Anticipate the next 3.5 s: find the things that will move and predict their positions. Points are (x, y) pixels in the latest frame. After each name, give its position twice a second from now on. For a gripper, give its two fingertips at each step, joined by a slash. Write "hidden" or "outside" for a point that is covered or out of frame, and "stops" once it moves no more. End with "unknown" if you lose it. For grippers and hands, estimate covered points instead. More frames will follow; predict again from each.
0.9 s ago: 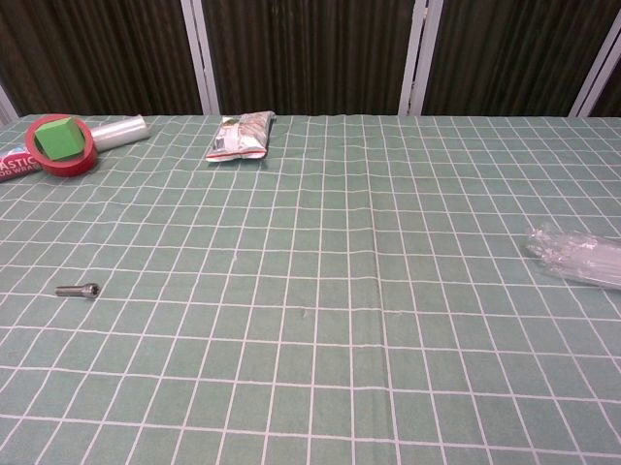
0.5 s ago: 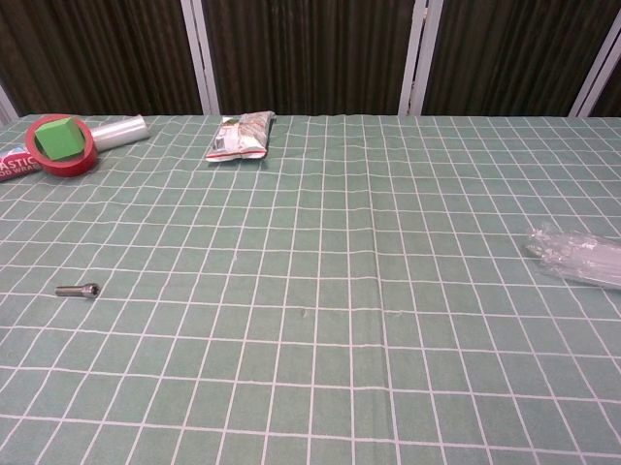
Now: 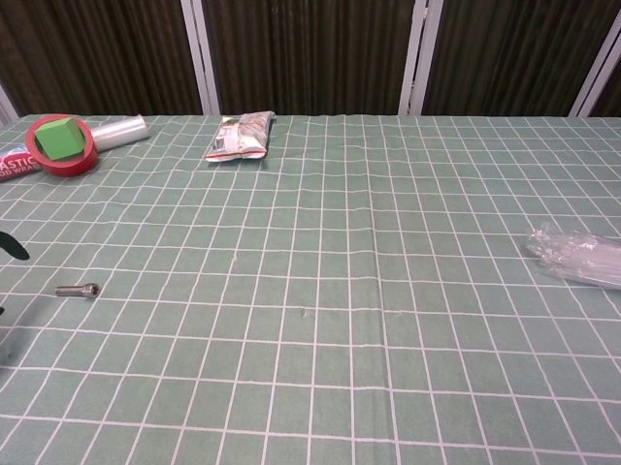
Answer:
silver metal bolt: (79, 291) (79, 291) (79, 291) (78, 291) (78, 291) (84, 285) (92, 282) (94, 282)
black two-finger gripper: (28, 258)/(3, 309) (43, 270)/(33, 300) (61, 278)/(56, 300) (70, 283)/(69, 301) (67, 286)/(68, 297) (70, 277)/(73, 287) (85, 269)/(84, 283) (84, 225)/(66, 279)

